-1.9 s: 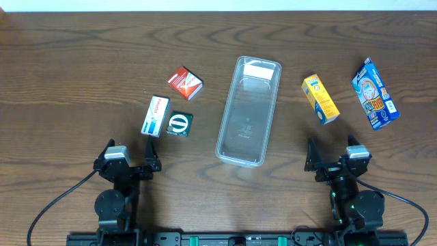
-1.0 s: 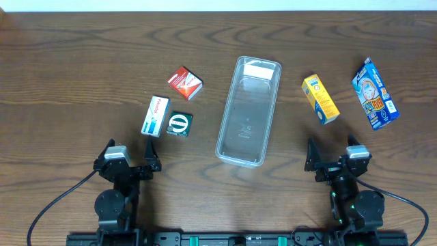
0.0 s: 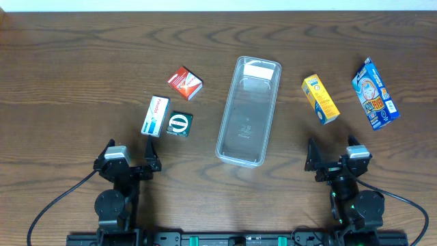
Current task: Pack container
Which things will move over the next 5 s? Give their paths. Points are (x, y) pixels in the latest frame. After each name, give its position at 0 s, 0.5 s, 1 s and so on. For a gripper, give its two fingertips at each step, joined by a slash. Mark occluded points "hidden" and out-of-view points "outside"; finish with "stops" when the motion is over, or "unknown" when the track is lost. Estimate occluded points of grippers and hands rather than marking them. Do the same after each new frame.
robot's right gripper: (311, 138)/(347, 135) (314, 136)/(351, 134) (327, 107)/(368, 106) (333, 83)/(373, 84) (378, 85)/(416, 91) (369, 86)/(403, 88) (367, 91)/(393, 92) (368, 97)/(382, 97) (371, 97)/(379, 97) (372, 96)/(377, 96) (376, 90)/(379, 91)

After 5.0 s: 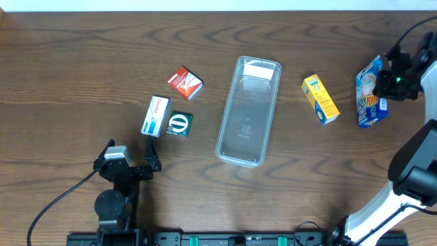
blue Kool Fever box: (371, 92) (359, 51) (299, 46) (264, 64) (251, 65) (257, 60) (267, 67) (258, 74) (251, 80) (250, 89) (262, 102)
robot's right gripper: (376, 90)/(379, 91) (362, 51)/(366, 51) (301, 49)/(303, 48) (263, 67)/(264, 65) (255, 64)/(257, 62) (263, 58)/(265, 58) (272, 66)/(275, 67) (257, 72)/(262, 74) (252, 77)/(257, 78) (245, 78)/(252, 80) (244, 85)/(251, 86)

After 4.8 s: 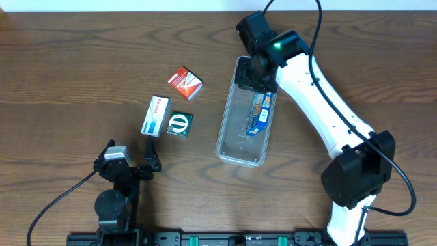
blue Kool Fever box: (262, 102) (261, 102) (260, 102) (260, 103) (258, 103) (253, 102) (248, 101) (248, 102) (250, 105) stops
robot's right gripper: (244, 84)/(251, 86) (249, 94)/(257, 95) (256, 99)/(267, 100) (255, 103)/(267, 104) (249, 101)/(261, 102) (241, 93)/(254, 94) (239, 92)/(252, 92) (238, 91)/(252, 90) (237, 89)/(252, 88) (238, 95)/(250, 95) (263, 87)/(280, 87)

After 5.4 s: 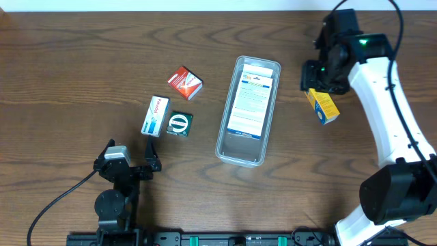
yellow box: (320, 99) (320, 99) (320, 99) (320, 99) (320, 99) (322, 97) (324, 94) (326, 92) (331, 61) (281, 56) (260, 72)
robot's right gripper: (302, 85)/(323, 88) (327, 86)/(360, 85) (324, 88)/(355, 77) (311, 100)/(336, 91) (310, 108)/(328, 103) (316, 102)/(326, 99) (318, 99)/(328, 98) (319, 97)/(329, 98) (322, 63)/(334, 65) (269, 61)/(282, 63) (249, 74)/(262, 77)

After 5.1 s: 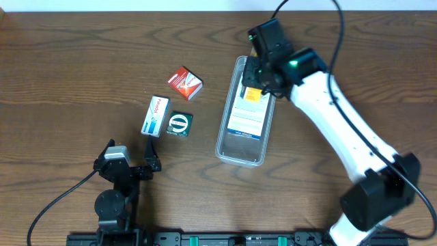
yellow box: (257, 74) (248, 82) (242, 88) stops
robot's right gripper: (247, 76)/(260, 79) (242, 84)/(254, 87) (234, 90)/(246, 93) (234, 90)/(247, 93) (233, 91)/(247, 94) (234, 90)/(248, 92) (241, 99)/(256, 99) (239, 110)/(241, 110) (238, 113)/(239, 113) (238, 110)/(239, 110) (239, 103)/(251, 101)

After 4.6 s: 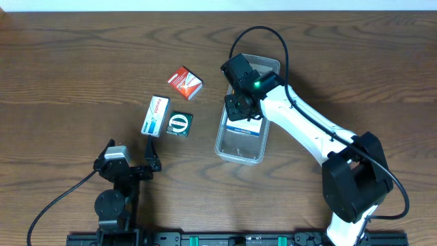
robot's left gripper: (114, 140)/(149, 137) (114, 140)/(149, 137) (114, 140)/(149, 137) (114, 140)/(149, 137) (110, 131)/(147, 130) (129, 99)/(163, 101) (145, 97)/(174, 96) (134, 105)/(163, 104) (138, 120)/(167, 120) (143, 116)/(162, 116) (146, 115)/(160, 114)
robot's right gripper: (239, 110)/(240, 110) (244, 98)/(261, 95) (316, 76)/(351, 85) (367, 83)/(400, 102) stops

